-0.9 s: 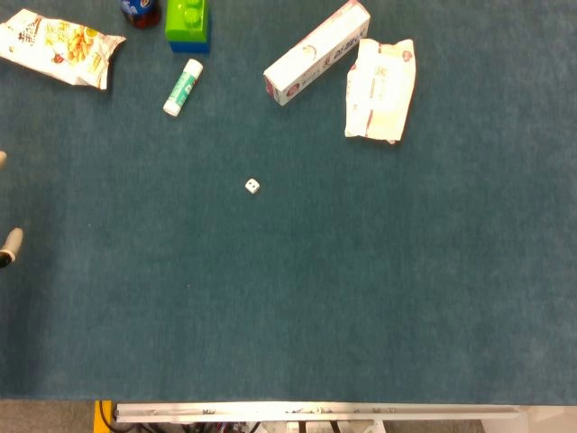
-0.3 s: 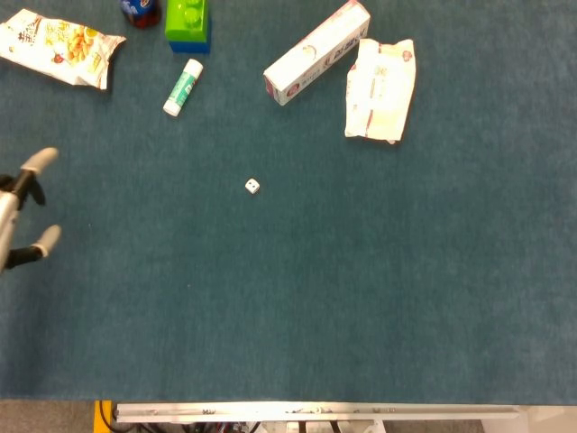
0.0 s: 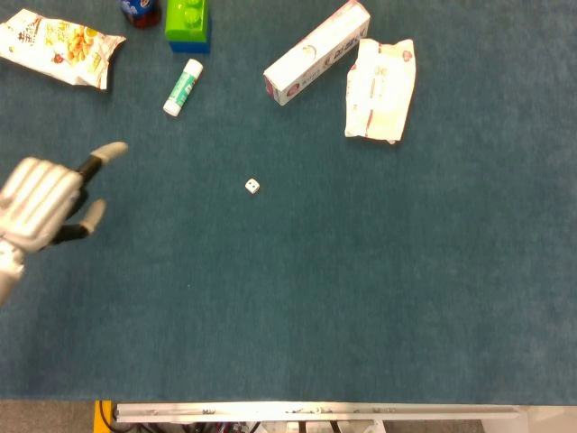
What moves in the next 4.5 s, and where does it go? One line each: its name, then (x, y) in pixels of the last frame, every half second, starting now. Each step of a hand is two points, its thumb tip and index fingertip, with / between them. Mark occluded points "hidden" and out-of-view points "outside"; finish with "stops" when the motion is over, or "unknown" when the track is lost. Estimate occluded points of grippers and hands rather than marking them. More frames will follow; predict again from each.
small white die: (252, 186) (252, 186) (252, 186) (252, 186) (252, 186) (245, 198) (245, 198) (247, 201) (250, 209) (250, 214)
five-fingered robot hand: (101, 202)/(125, 146) (179, 187)/(217, 159) (221, 189)/(256, 167) (228, 192)/(261, 174) (231, 198)/(261, 180) (215, 204)/(246, 187) (213, 203)/(243, 186) (215, 208)/(245, 191) (217, 216)/(250, 196) (215, 216)/(251, 190)

